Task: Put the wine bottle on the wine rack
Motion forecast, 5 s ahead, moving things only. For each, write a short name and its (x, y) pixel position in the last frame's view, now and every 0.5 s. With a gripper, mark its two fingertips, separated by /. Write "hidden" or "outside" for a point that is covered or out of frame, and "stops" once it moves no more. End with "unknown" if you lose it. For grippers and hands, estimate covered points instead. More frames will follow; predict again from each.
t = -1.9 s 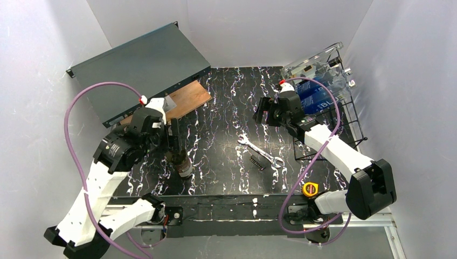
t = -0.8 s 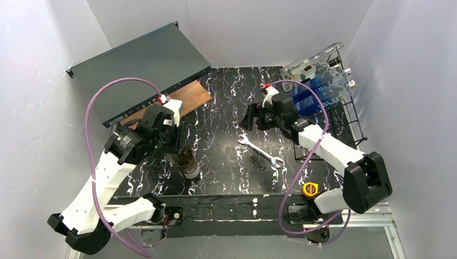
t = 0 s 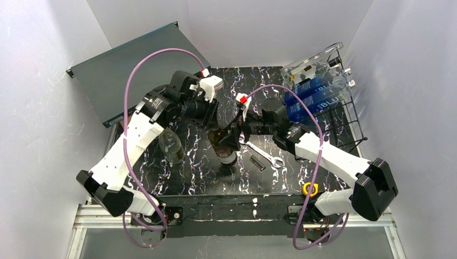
dark wine bottle: (221, 144) (225, 145) (228, 146) (229, 146) (226, 149) (227, 144) (246, 133) (282, 118) (302, 116) (303, 118) (303, 119)
robot's left gripper: (215, 122)/(218, 125) (220, 121)/(223, 124) (222, 120)/(226, 123) (222, 119)/(226, 122) (212, 99)/(229, 112) (190, 93)/(212, 105) (188, 98)/(210, 110) (191, 99)/(212, 112) (193, 100)/(214, 112) (195, 101)/(215, 113) (197, 102)/(217, 114)
robot's right gripper: (218, 143)/(225, 128) (215, 143)/(223, 128) (215, 144)/(223, 130) (214, 144)/(223, 131) (215, 147)/(225, 136) (217, 139)/(230, 131) (247, 115)/(263, 116) (285, 101)/(303, 109) (303, 99)/(320, 110) (306, 99)/(321, 112) (306, 102)/(320, 116)

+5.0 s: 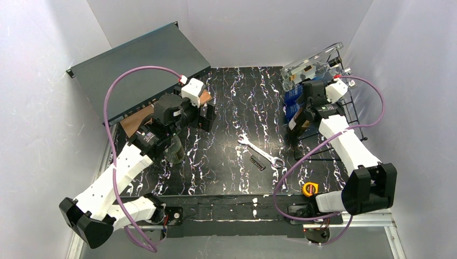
dark wine bottle: (303, 119) (303, 122) (304, 122) (306, 122) (310, 123) (313, 124) (315, 123) stops
robot's left gripper: (196, 102)/(217, 114) (201, 105)/(221, 117) (203, 107)/(222, 119) (202, 106)/(221, 118) (201, 106)/(221, 118) (201, 106)/(220, 118) (201, 106)/(220, 118) (201, 106)/(220, 118) (201, 106)/(220, 118) (198, 105)/(218, 116) (185, 103)/(208, 112)
robot's right gripper: (306, 100)/(320, 114) (306, 104)/(319, 118) (308, 104)/(320, 119) (310, 103)/(322, 118) (315, 104)/(326, 119) (320, 106)/(329, 122) (321, 107)/(329, 124) (318, 110)/(328, 128) (318, 111)/(330, 128) (307, 112)/(325, 126) (275, 114)/(294, 117)

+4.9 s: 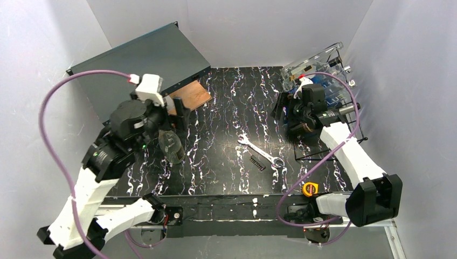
clear wine bottle with black label: (171, 145) (171, 145) (171, 145) (171, 145) (172, 145) (174, 145) (181, 150) (193, 153) (205, 156) (213, 159) (216, 162)
robot's left gripper: (164, 103)/(189, 109) (149, 120)/(175, 120) (152, 124)/(177, 123) (155, 128)/(175, 126) (161, 125)/(170, 124) (167, 123)/(174, 124) (176, 126)/(183, 128) (188, 132)/(194, 135) (198, 135)/(204, 138) (206, 135)/(212, 137) (206, 135)/(212, 137)
robot's right gripper: (271, 113)/(290, 116) (264, 120)/(280, 123) (260, 121)/(275, 124) (260, 121)/(275, 124) (257, 125)/(272, 129) (251, 131)/(267, 133) (234, 139)/(250, 137) (207, 151)/(218, 143) (200, 157)/(210, 145) (201, 155)/(212, 142) (201, 151)/(207, 144)

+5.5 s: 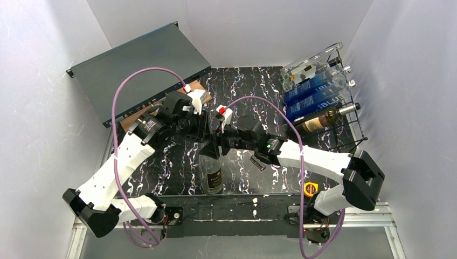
clear wine bottle with black label: (211, 168) (219, 160) (228, 152) (244, 141) (262, 137) (278, 135) (292, 129) (308, 132) (312, 134) stops
robot's left gripper: (205, 134)/(211, 136) (200, 123)/(216, 129) (195, 122)/(213, 128) (192, 126)/(209, 133) (192, 127)/(209, 134) (192, 127)/(209, 134) (191, 127)/(208, 135) (190, 128)/(207, 136) stops
robot's right gripper: (200, 150)/(207, 143) (210, 144)/(218, 141) (233, 131)/(241, 133) (255, 117)/(262, 121) (277, 120)/(284, 127) (289, 116)/(297, 123) (303, 111)/(312, 120) (317, 115)/(327, 124) (320, 115)/(331, 124) (323, 119)/(333, 128) (325, 117)/(335, 126)

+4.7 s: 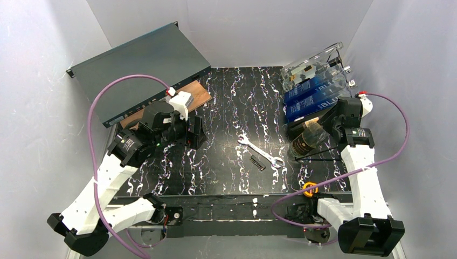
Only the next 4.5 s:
clear wine bottle with black label: (314, 135) (315, 136) (316, 137) (316, 137) (319, 139) (321, 140) stops
robot's left gripper: (189, 129)/(206, 137) (189, 131)/(206, 138) (189, 131)/(206, 138) (189, 131)/(206, 138) (189, 131)/(206, 139) (189, 132)/(206, 140) (188, 132)/(204, 141) (171, 123)/(192, 132) (127, 105)/(154, 113) (110, 98)/(139, 106)
robot's right gripper: (323, 119)/(333, 128) (325, 117)/(335, 126) (328, 118)/(338, 127) (330, 118)/(340, 127) (333, 121)/(345, 131) (331, 124)/(349, 138) (331, 114)/(352, 128) (305, 91)/(323, 98) (315, 63)/(337, 68) (358, 51)/(386, 62)

